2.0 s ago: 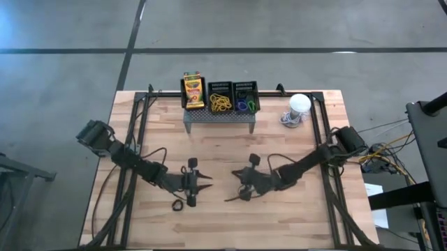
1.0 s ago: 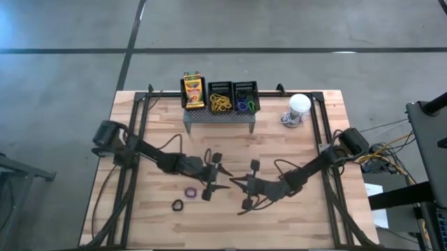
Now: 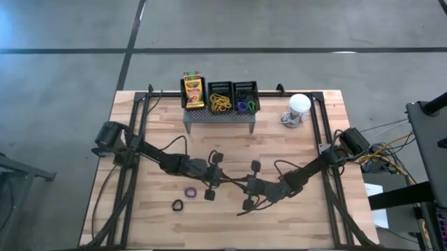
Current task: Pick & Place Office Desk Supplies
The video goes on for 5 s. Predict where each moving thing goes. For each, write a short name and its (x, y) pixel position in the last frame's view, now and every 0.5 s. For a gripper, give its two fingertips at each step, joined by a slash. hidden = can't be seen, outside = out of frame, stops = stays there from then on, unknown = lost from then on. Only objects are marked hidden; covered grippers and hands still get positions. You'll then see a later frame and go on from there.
yellow rubber band: (228, 180) hidden (222, 91) (224, 94) (226, 96) stops
purple hair tie: (191, 192) (191, 192) (191, 192) (191, 192) (191, 192) (191, 192) (191, 192) (191, 192) (193, 195) (205, 196) (213, 186)
robot's left gripper: (233, 181)/(233, 182) (225, 147)/(225, 147) (223, 85)/(223, 85) (223, 87)/(224, 90) (212, 97)/(214, 103) (204, 161)/(204, 167) (188, 187)/(187, 192) (190, 182)/(189, 191) (195, 188)/(194, 193) (206, 191)/(206, 192) (213, 182)/(213, 183)
robot's right gripper: (231, 181)/(231, 181) (240, 181)/(242, 176) (242, 185)/(243, 179) (242, 185)/(243, 180) (242, 184)/(243, 180) (241, 183)/(242, 179) (240, 182)/(241, 179) (240, 181)/(241, 177) (240, 181)/(241, 177) (239, 181)/(240, 178) (226, 185)/(228, 179)

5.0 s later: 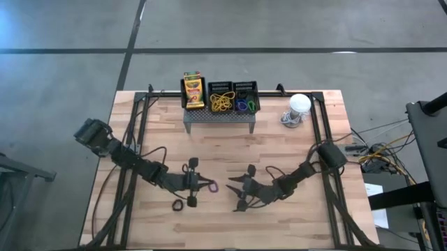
purple hair tie: (213, 186) (212, 179) (212, 178) (244, 121) hidden hidden (247, 93) stops
black hair tie: (177, 205) (177, 205) (177, 205) (177, 205) (177, 205) (177, 205) (177, 205) (180, 200) (201, 191) (212, 185) (216, 181)
robot's left gripper: (213, 182)/(213, 183) (212, 175)/(212, 175) (212, 172)/(212, 177) (202, 175)/(201, 188) (187, 197)/(183, 207) (176, 190)/(174, 200) (178, 196)/(177, 206) (179, 196)/(179, 198) (197, 192)/(197, 193) (211, 182)/(211, 183) (210, 181)/(210, 182)
robot's right gripper: (226, 185)/(228, 179) (212, 188)/(214, 179) (215, 179)/(215, 178) (242, 122)/(242, 121) (248, 97)/(251, 94) (240, 110)/(247, 103) (236, 186)/(238, 177) (224, 188)/(226, 180) (228, 184)/(230, 176) (222, 187)/(225, 177) (214, 186)/(215, 181)

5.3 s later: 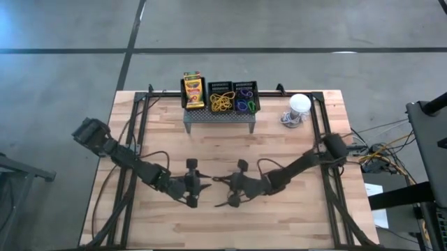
black hair tie: (218, 179) (235, 127) (246, 100) (249, 103) stops
robot's left gripper: (211, 178)/(211, 184) (205, 172)/(206, 184) (204, 172)/(205, 182) (204, 172)/(205, 182) (211, 168)/(212, 176) (196, 141)/(196, 141) (176, 149)/(176, 150) stops
robot's right gripper: (220, 180)/(220, 180) (249, 110)/(249, 110) (249, 98)/(252, 95) (262, 151)/(262, 145) (284, 168)/(284, 168) (283, 162)/(283, 162) stops

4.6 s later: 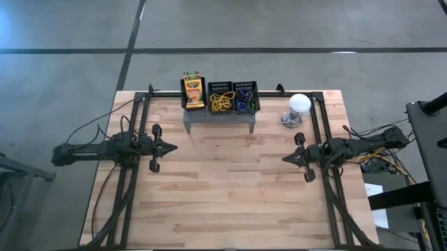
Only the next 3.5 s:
robot's right gripper: (282, 160)/(282, 160) (284, 158)/(284, 158) (282, 146)/(282, 146) stops

